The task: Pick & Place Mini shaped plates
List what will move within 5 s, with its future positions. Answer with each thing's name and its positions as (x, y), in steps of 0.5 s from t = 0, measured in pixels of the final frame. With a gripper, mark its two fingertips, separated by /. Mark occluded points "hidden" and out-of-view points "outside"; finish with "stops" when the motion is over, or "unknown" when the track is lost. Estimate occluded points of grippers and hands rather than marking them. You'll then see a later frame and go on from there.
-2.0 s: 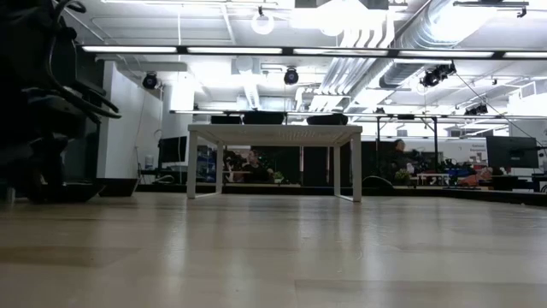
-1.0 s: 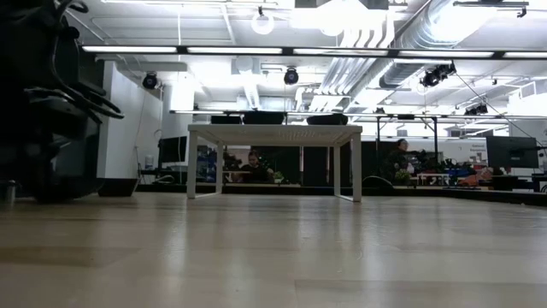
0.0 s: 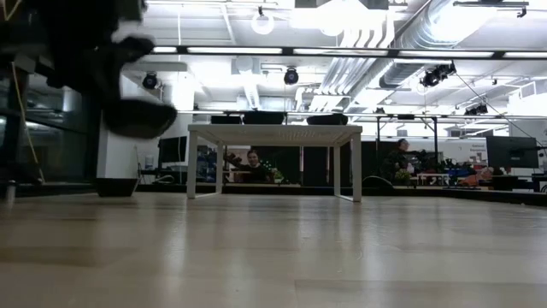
black oval mini plate: (140, 119) (180, 69) (203, 41) (216, 27) (220, 30) (217, 25) stops
robot's left gripper: (120, 111)/(120, 111) (172, 56)/(172, 56) (193, 37)/(193, 37) (199, 28)/(199, 28) (202, 37)/(202, 37) (200, 32)/(200, 32) (200, 33)/(200, 33) (200, 33)/(200, 33) (202, 37)/(201, 38) (207, 29)/(199, 39) (212, 22)/(194, 43)
robot's right gripper: outside outside outside outside outside/(245, 9) outside/(252, 4) (229, 15)/(247, 22) (234, 17)/(240, 20) (234, 20)/(235, 20) stops

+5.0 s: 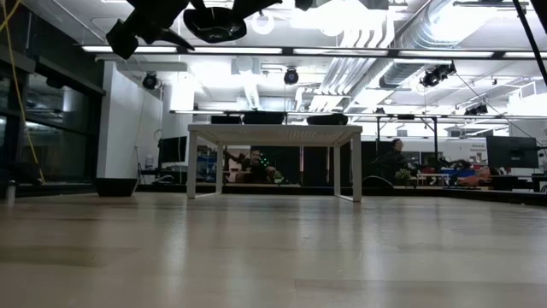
black oval mini plate: (215, 25) (218, 28) (239, 33) (263, 35) (276, 38) (298, 33) (309, 34) (322, 28) (328, 43) (325, 63) (322, 75)
robot's left gripper: (212, 22)/(194, 43) (212, 23)/(194, 44) (212, 24)/(194, 45) (204, 27)/(188, 50) (165, 58)/(147, 70) (135, 78)/(117, 75) (117, 79)/(103, 67) (115, 70)/(99, 57) (116, 82)/(101, 79) (116, 90)/(105, 91) (115, 92)/(104, 92)
robot's right gripper: (234, 19)/(234, 19) (237, 24)/(237, 24) (256, 27)/(256, 27) (278, 24)/(278, 24) (288, 30)/(288, 30) (312, 23)/(312, 23) (321, 28)/(321, 28) (335, 22)/(335, 22) (342, 41)/(342, 41) (340, 58)/(340, 58) (340, 79)/(340, 79)

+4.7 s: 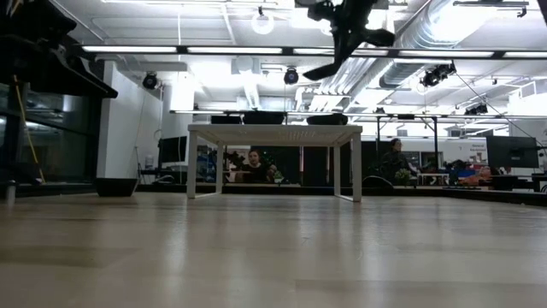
black oval mini plate: (321, 72) (323, 77) (308, 77) (306, 73) (317, 79) (325, 95) (329, 104) (328, 109) (327, 113) (327, 117) (327, 118)
robot's right gripper: (336, 67)/(336, 67) (341, 75)/(341, 75) (311, 65)/(311, 65) (319, 70)/(319, 70) (346, 78)/(346, 78) (347, 94)/(347, 94) (345, 107)/(345, 107) (345, 108)/(345, 108) (344, 115)/(344, 115) (343, 117)/(343, 117) (338, 116)/(344, 119)

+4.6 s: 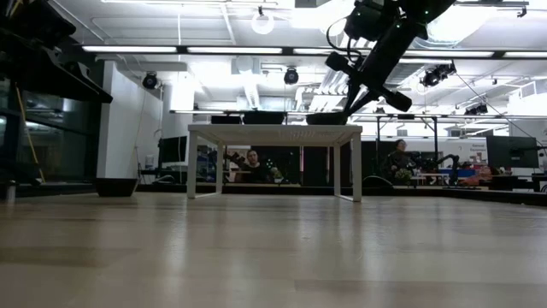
robot's right gripper: (342, 118)/(342, 119) (337, 115)/(343, 119) (340, 95)/(350, 102) (361, 73)/(369, 80) (363, 64)/(365, 77) (407, 56)/(401, 72) (425, 67)/(415, 80) (438, 73)/(429, 84) (432, 80)/(424, 91) stops

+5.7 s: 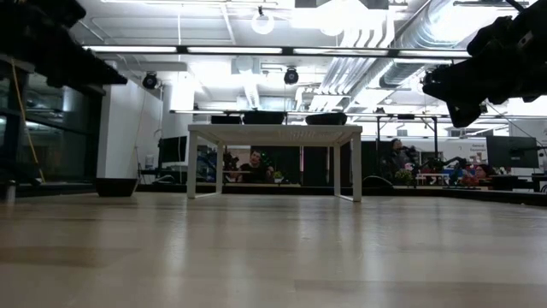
robot's left gripper: (126, 76)/(116, 70) (148, 34)/(137, 32) (150, 53)/(142, 50) (142, 98)/(138, 96) (133, 139)/(135, 138) (120, 156)/(123, 158) (120, 169)/(122, 172) (119, 178)/(119, 179) (119, 178)/(119, 179) stops

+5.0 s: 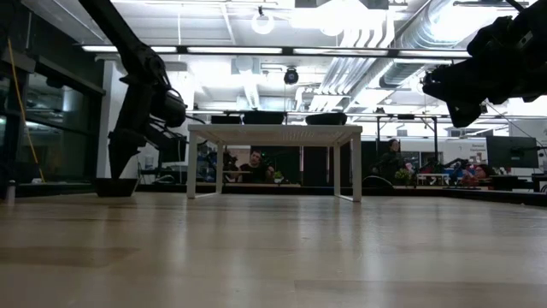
black square mini plate: (115, 187) (111, 187) (107, 187) (106, 187) (106, 187) (109, 187) (127, 160) (164, 118) (209, 92) (252, 84) (263, 92)
robot's left gripper: (115, 176)/(115, 176) (117, 170)/(117, 170) (112, 174)/(112, 174) (114, 174)/(112, 174) (111, 181)/(108, 181) (110, 181)/(110, 181) (117, 148)/(117, 148) (154, 110)/(154, 110) (200, 92)/(200, 92) (242, 85)/(242, 85) (252, 93)/(252, 93)

